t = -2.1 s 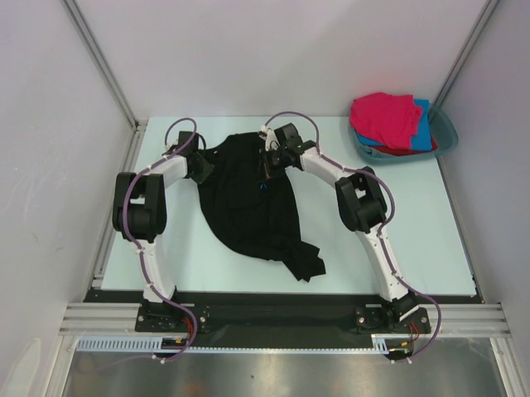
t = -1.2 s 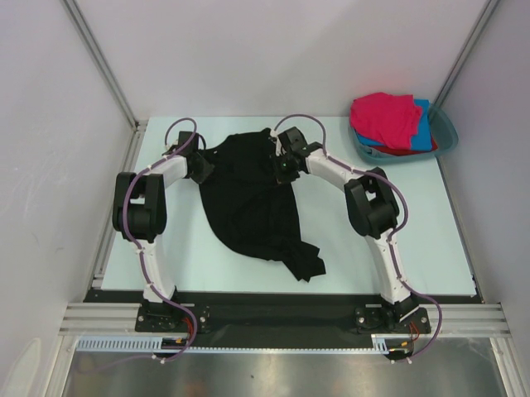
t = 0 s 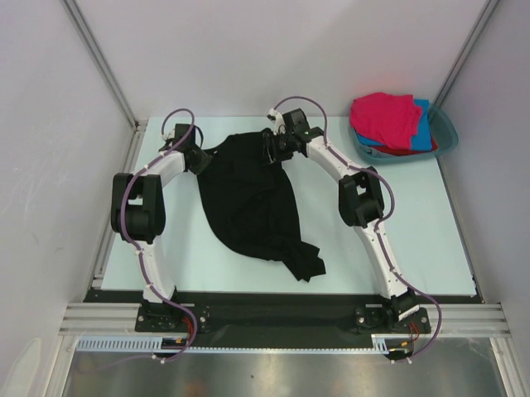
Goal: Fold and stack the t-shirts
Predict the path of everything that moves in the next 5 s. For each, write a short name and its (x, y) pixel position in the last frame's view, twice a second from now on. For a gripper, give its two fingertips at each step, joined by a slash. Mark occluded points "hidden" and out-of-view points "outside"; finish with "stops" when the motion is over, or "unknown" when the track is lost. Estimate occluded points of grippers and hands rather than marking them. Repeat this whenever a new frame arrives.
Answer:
black t-shirt: (253, 200) (253, 200) (253, 200) (253, 200) (253, 200) (252, 200) (252, 199) (253, 200) (256, 202) (261, 201) (264, 199)
robot's left gripper: (207, 167)/(209, 165) (207, 167)/(209, 165) (207, 167)/(209, 165) (207, 168)/(209, 166) (207, 167)/(208, 166) (211, 151)/(215, 148) (212, 169)/(217, 165) (218, 165)/(222, 161) (226, 151)/(229, 148) (245, 146)/(250, 142) (253, 139)/(259, 133)
robot's right gripper: (262, 163)/(270, 162) (258, 170)/(266, 168) (264, 173)/(264, 173) (262, 148)/(262, 148) (267, 166)/(280, 162) (271, 167)/(285, 162) (261, 149)/(273, 145) (259, 167)/(269, 165) (270, 176)/(283, 173) (299, 191)/(315, 190) (299, 182)/(316, 180)

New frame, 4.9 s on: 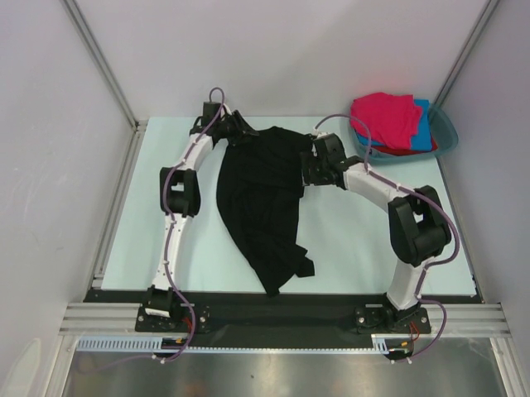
black t-shirt: (264, 199) (264, 199) (264, 199) (264, 199) (264, 199) (264, 199) (267, 195) (267, 216) (267, 238) stops
robot's left gripper: (252, 140)/(258, 134) (247, 159)/(253, 155) (234, 220)/(242, 216) (238, 256)/(245, 251) (246, 265)/(253, 261) (261, 270)/(261, 270) (265, 251)/(265, 251) (237, 268)/(237, 268) (203, 295)/(219, 293) (204, 298)/(225, 295) (207, 297)/(227, 293)
robot's right gripper: (303, 181)/(319, 180) (289, 211)/(306, 207) (308, 241)/(326, 240) (307, 267)/(324, 267) (297, 269)/(314, 268) (298, 268)/(298, 268) (293, 269)/(293, 269) (301, 300)/(301, 300) (312, 292)/(339, 291) (312, 260)/(338, 260) (307, 261)/(333, 259)

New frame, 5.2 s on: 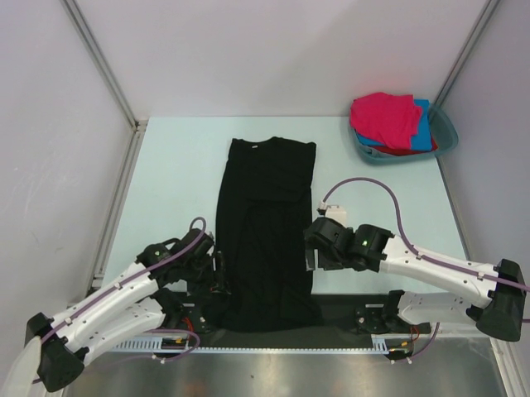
robot's left gripper: (211, 295)/(229, 291) (225, 293)/(225, 293) (218, 279)/(218, 279) (226, 293)/(226, 293) (234, 299)/(244, 302) (268, 245)/(288, 249) (240, 191)/(258, 188) (258, 179)/(273, 177) (272, 167)/(287, 165) (273, 159)/(288, 156) (263, 144)/(278, 141)
robot's right gripper: (308, 262)/(334, 260) (310, 263)/(335, 261) (309, 264)/(334, 262) (310, 266)/(335, 264) (311, 267)/(336, 266) (319, 245)/(344, 246) (297, 195)/(314, 195) (296, 182)/(315, 182) (302, 169)/(323, 169) (301, 172)/(322, 172) (298, 177)/(318, 177)

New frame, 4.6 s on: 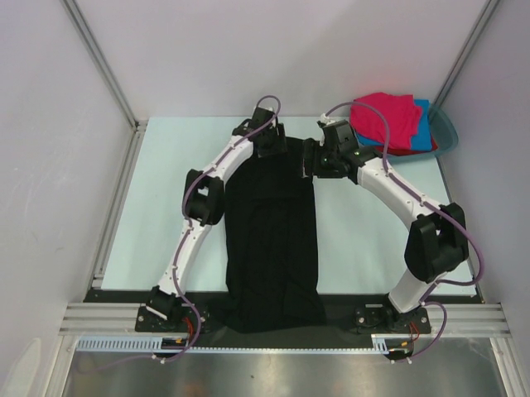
black t-shirt: (271, 237) (271, 237) (271, 237) (271, 237) (272, 236) (273, 233) (273, 224) (274, 215) stops
robot's left gripper: (273, 155)/(287, 152) (262, 141)/(277, 138) (259, 168)/(274, 167) (260, 201)/(276, 202) (260, 198)/(285, 201) (266, 192)/(290, 195) (260, 173)/(283, 172) (263, 165)/(286, 163) (254, 179)/(279, 180) (230, 226)/(258, 227) (217, 265)/(246, 265)
robot's right gripper: (301, 173)/(321, 173) (297, 179)/(317, 179) (301, 182)/(322, 182) (304, 182)/(324, 182) (307, 183)/(328, 183) (310, 180)/(331, 181) (311, 178)/(332, 179) (309, 181)/(329, 182) (312, 194)/(333, 195) (311, 220)/(332, 220) (307, 233)/(327, 233)

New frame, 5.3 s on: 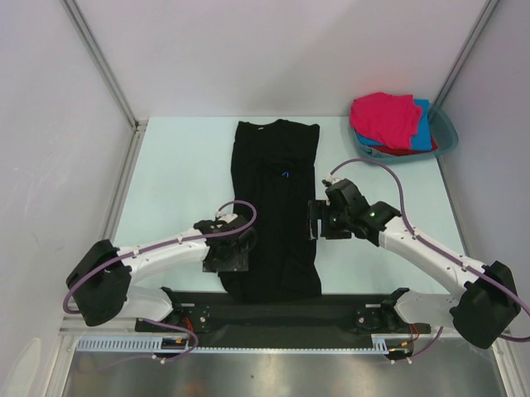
robot's left gripper: (216, 270)/(241, 269) (226, 268)/(226, 268) (219, 271)/(219, 271) (232, 278)/(235, 278) (219, 275)/(250, 278) (244, 278)/(273, 283) (241, 276)/(264, 279) (243, 277)/(252, 277) (252, 277)/(252, 277) (268, 271)/(279, 274) (231, 266)/(260, 268)
robot's right gripper: (305, 235)/(326, 234) (303, 239)/(323, 238) (299, 244)/(319, 242) (278, 273)/(295, 269) (274, 270)/(291, 265) (285, 256)/(303, 252) (290, 251)/(309, 248) (291, 251)/(310, 248) (292, 251)/(310, 248) (297, 252)/(316, 249) (304, 251)/(323, 248)

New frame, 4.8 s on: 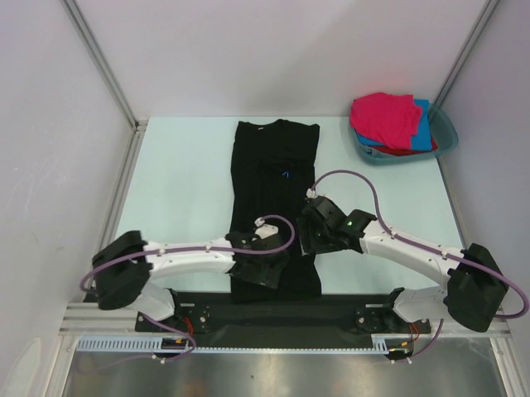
robot's left gripper: (245, 275)/(272, 282) (219, 272)/(247, 271) (231, 276)/(258, 277) (233, 277)/(260, 278) (233, 277)/(260, 279) (232, 276)/(259, 279) (212, 241)/(242, 237) (221, 185)/(248, 180) (233, 161)/(255, 154) stops
robot's right gripper: (302, 250)/(321, 248) (306, 269)/(323, 268) (311, 283)/(325, 282) (319, 283)/(319, 283) (325, 291)/(325, 291) (323, 287)/(345, 289) (321, 241)/(344, 245) (308, 180)/(327, 185) (285, 156)/(295, 163) (282, 158)/(295, 161) (299, 170)/(313, 169)

